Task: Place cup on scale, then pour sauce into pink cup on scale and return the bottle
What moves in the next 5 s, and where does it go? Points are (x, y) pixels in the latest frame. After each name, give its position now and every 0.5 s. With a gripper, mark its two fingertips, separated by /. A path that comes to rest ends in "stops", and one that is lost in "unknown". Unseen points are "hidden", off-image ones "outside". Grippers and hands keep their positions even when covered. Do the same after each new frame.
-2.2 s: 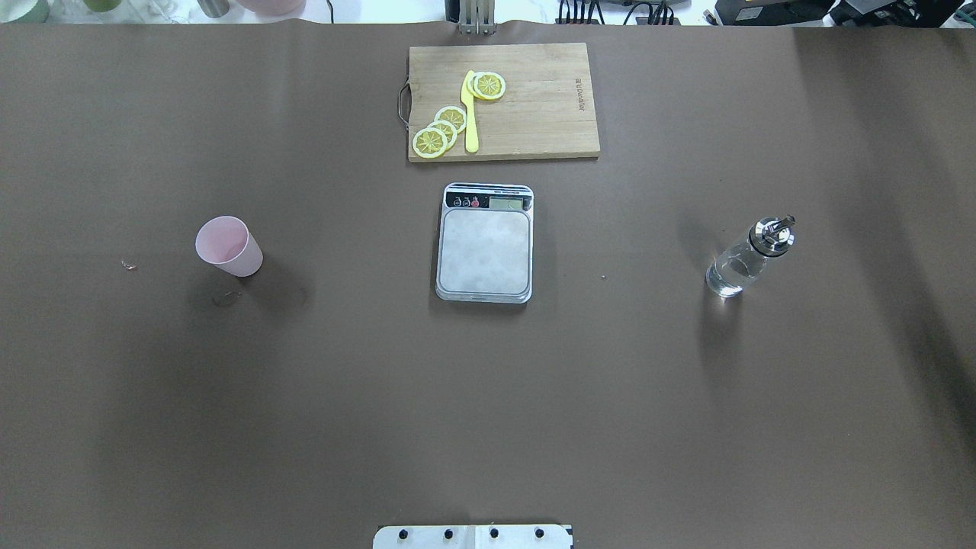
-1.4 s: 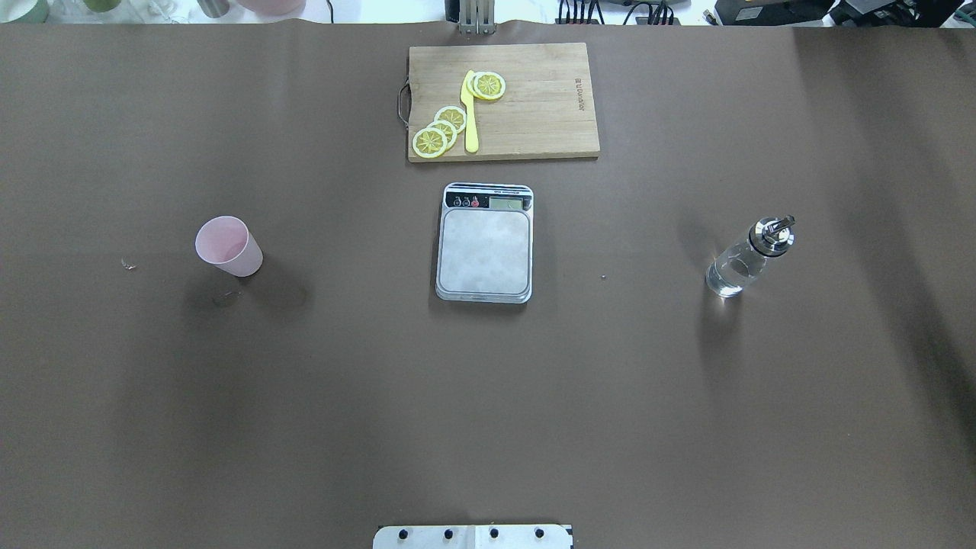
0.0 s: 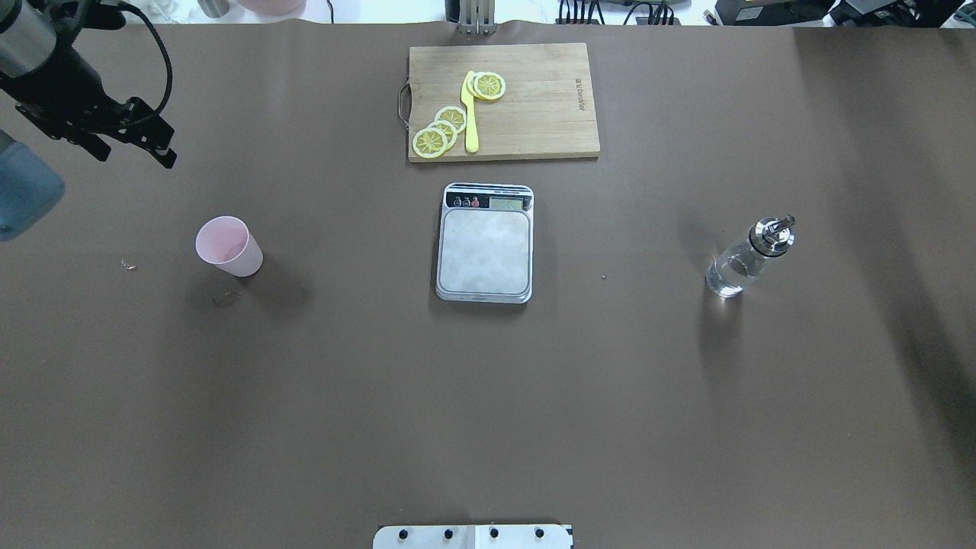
pink plastic cup: (229, 247) (229, 247) (229, 247) (229, 247) (229, 247) (229, 247) (233, 245) (267, 226) (338, 202) (413, 206) (466, 216)
robot's left gripper: (112, 158)/(173, 165) (138, 172)/(195, 181) (157, 198)/(209, 209) (172, 211)/(215, 221) (187, 226)/(223, 235) (193, 231)/(222, 239) (206, 238)/(213, 240) (236, 224)/(237, 224) (307, 195)/(309, 195) (390, 208)/(391, 208) (448, 220)/(449, 220)
robot's right gripper: outside (965, 175)/outside (957, 175)/outside (952, 178)/outside (952, 180)/outside (950, 180)/outside (949, 181)/outside (949, 182)/outside (951, 184)/outside (952, 187)/outside (943, 180)/outside

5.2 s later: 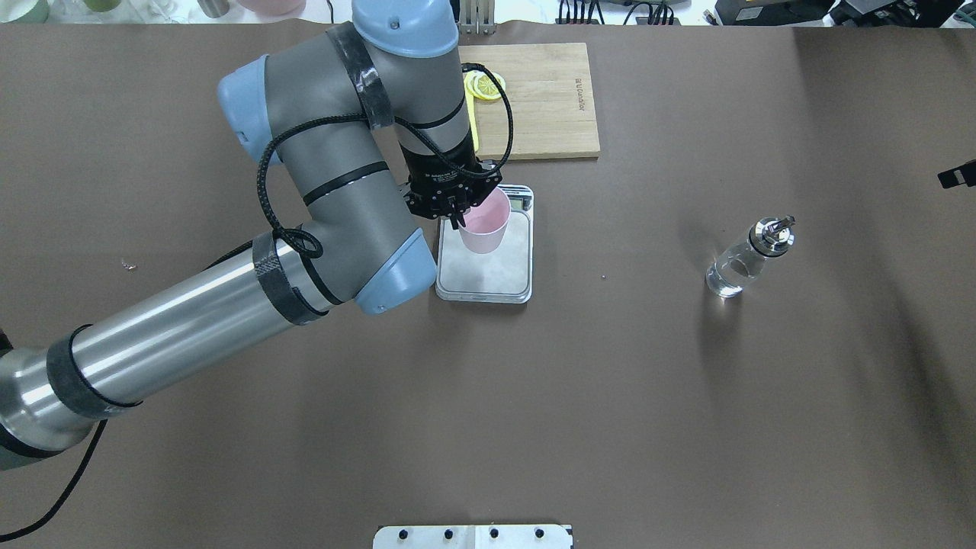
pink plastic cup: (483, 220) (488, 220) (494, 233) stops
robot's left gripper: (455, 220)/(457, 219) (462, 222)/(463, 221) (470, 237)/(471, 236) (471, 236)/(478, 235) (420, 215)/(479, 201) (308, 176)/(373, 172) (191, 130)/(257, 137) (172, 125)/(237, 133) (170, 125)/(236, 133) (167, 127)/(233, 135) (163, 129)/(229, 137)
robot's right gripper: (940, 182)/outside (937, 184)/outside (937, 188)/outside (936, 194)/outside (931, 204)/outside (945, 230)/outside (933, 236)/(968, 207) (948, 252)/outside (930, 250)/(967, 209) (839, 247)/(872, 206) (824, 256)/(858, 215)

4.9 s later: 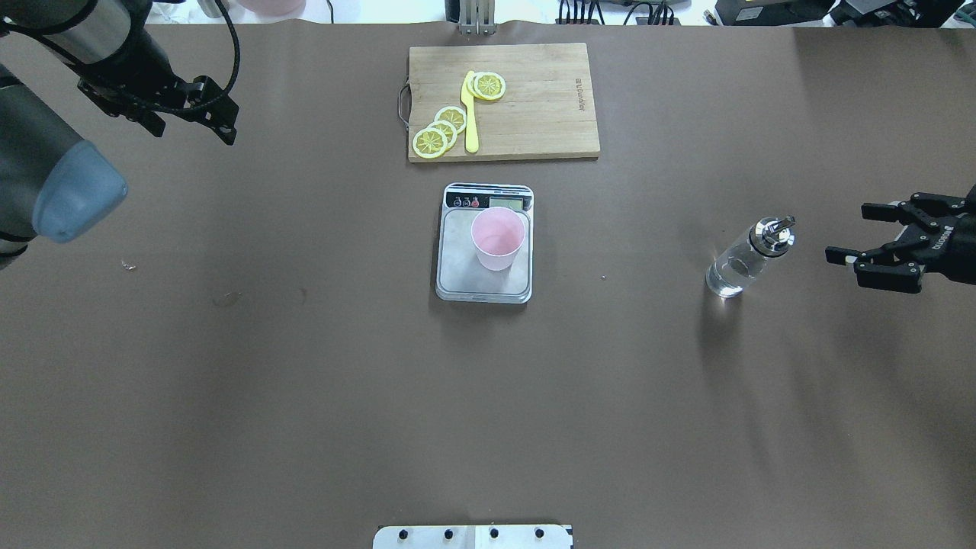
robot's right gripper: (823, 253)/(857, 212) (822, 282)/(854, 238) (809, 294)/(844, 250) (811, 296)/(848, 252) (798, 307)/(834, 262) (781, 313)/(818, 269) (756, 310)/(791, 267) (755, 309)/(788, 267) (754, 304)/(789, 263) (750, 301)/(784, 260) (736, 292)/(770, 253)

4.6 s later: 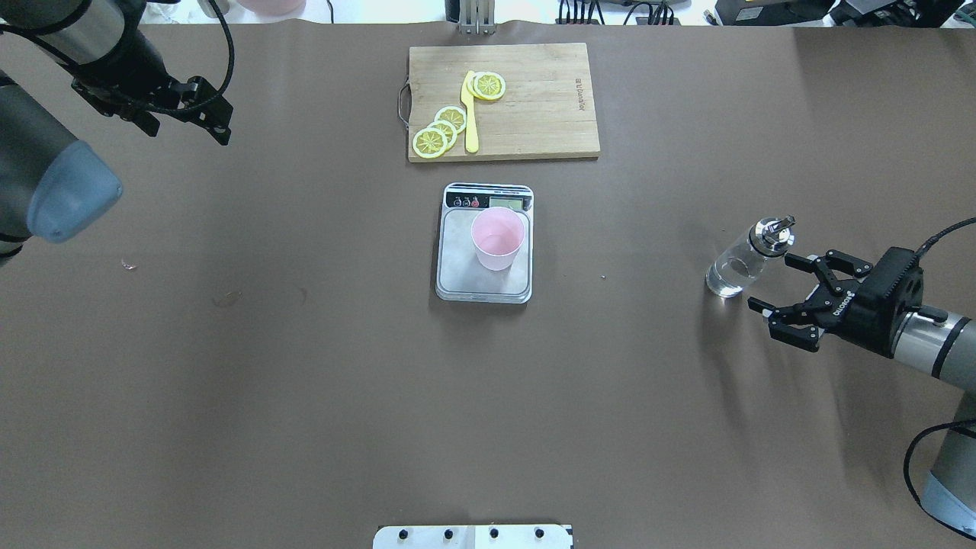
robot's right gripper: (747, 300)/(781, 259) (734, 291)/(768, 253) (733, 292)/(768, 254) (726, 288)/(759, 251) (718, 284)/(751, 247) (717, 275)/(751, 239) (710, 271)/(744, 236) (705, 269)/(738, 235) (716, 272)/(745, 240) (716, 269)/(742, 241) (713, 265)/(737, 240)

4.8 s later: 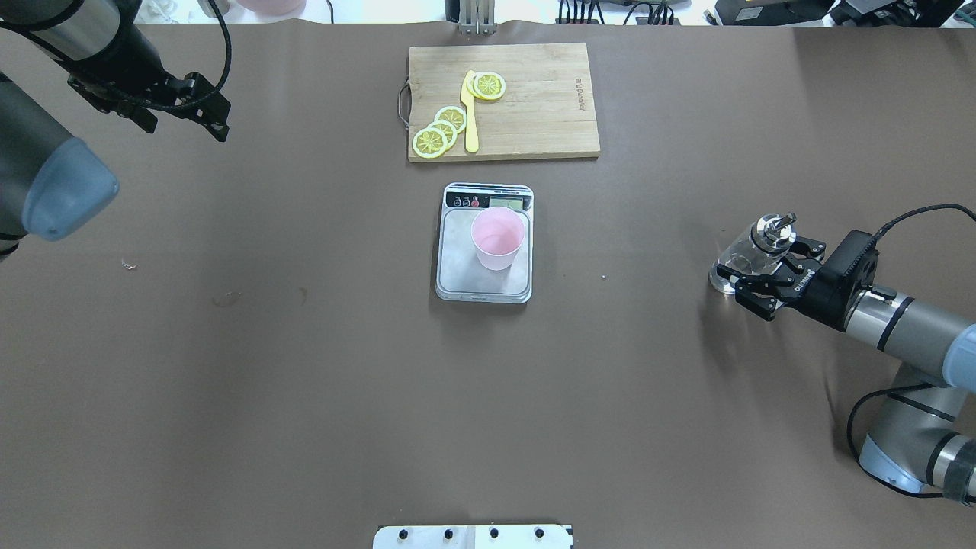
clear glass bottle with metal spout: (750, 256) (748, 249) (745, 242) (740, 231) (732, 211) (712, 193) (672, 178) (649, 171) (643, 172) (638, 174) (638, 180)
robot's left gripper: (155, 126)/(221, 134) (155, 126)/(221, 134) (155, 126)/(221, 134) (154, 126)/(221, 134) (154, 126)/(221, 134) (152, 125)/(219, 133) (142, 132)/(208, 142) (106, 135)/(169, 153) (58, 139)/(117, 162) (29, 149)/(83, 176) outside/(50, 181)
robot's right gripper: (715, 267)/(739, 240) (712, 265)/(736, 239) (707, 259)/(731, 235) (707, 246)/(735, 221) (701, 229)/(732, 203) (684, 218)/(717, 189) (653, 202)/(688, 173) (624, 198)/(659, 168) (631, 199)/(664, 165) stops

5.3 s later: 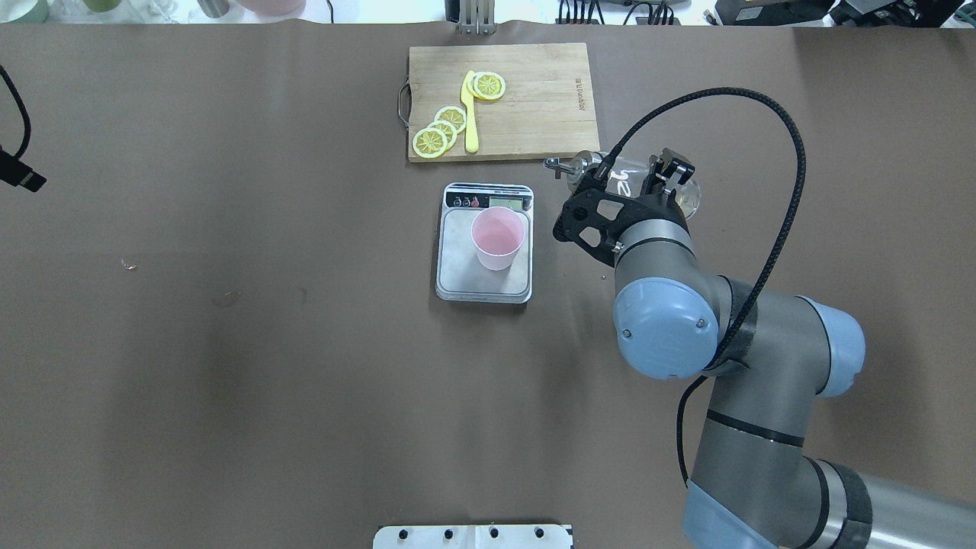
clear glass bottle with metal spout: (633, 183) (619, 181) (606, 179) stops
robot's right gripper: (627, 202)/(652, 164) (620, 201)/(641, 163) (610, 196)/(628, 157) (603, 194)/(619, 155) (609, 196)/(621, 158) (617, 197)/(625, 158) (611, 193)/(617, 154) (612, 190)/(617, 151) (613, 187)/(617, 148) (613, 188)/(618, 149) (608, 195)/(619, 156)

